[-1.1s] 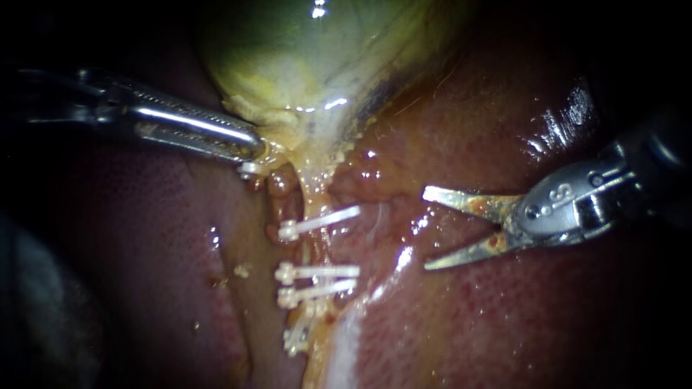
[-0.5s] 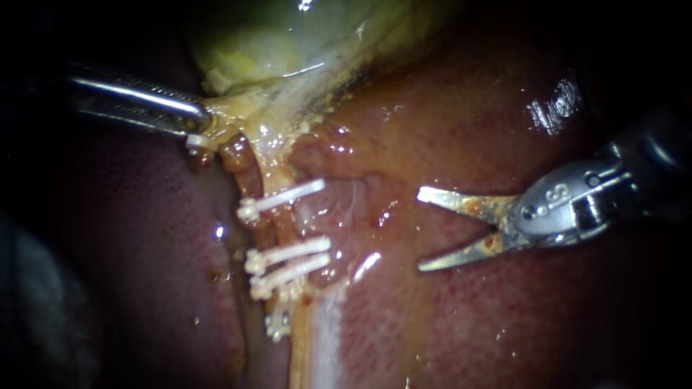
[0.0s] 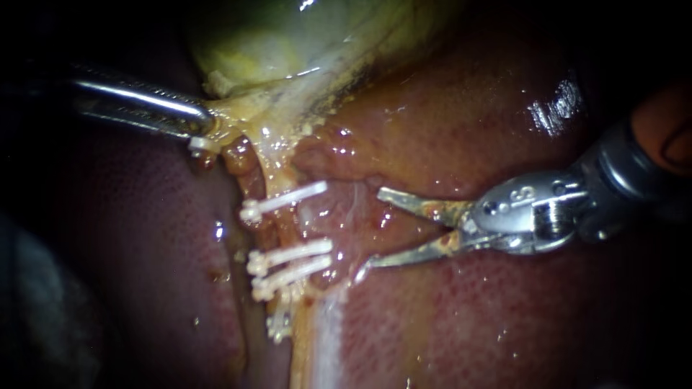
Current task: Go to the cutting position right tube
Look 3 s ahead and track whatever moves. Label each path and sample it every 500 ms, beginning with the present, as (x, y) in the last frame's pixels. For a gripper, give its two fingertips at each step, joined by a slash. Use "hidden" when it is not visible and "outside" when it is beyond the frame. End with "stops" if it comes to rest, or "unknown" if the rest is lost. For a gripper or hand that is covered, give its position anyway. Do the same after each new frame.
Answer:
tissue tube with three white clips: (290, 240) (290, 240) (290, 240) (290, 240) (288, 240) (279, 241) (272, 244)
right gripper: (379, 193)/(368, 264) (347, 198)/(339, 260) (316, 201)/(304, 256) (283, 205)/(267, 258) (259, 207)/(243, 256) (220, 212)/(214, 263) (200, 221)/(199, 276)

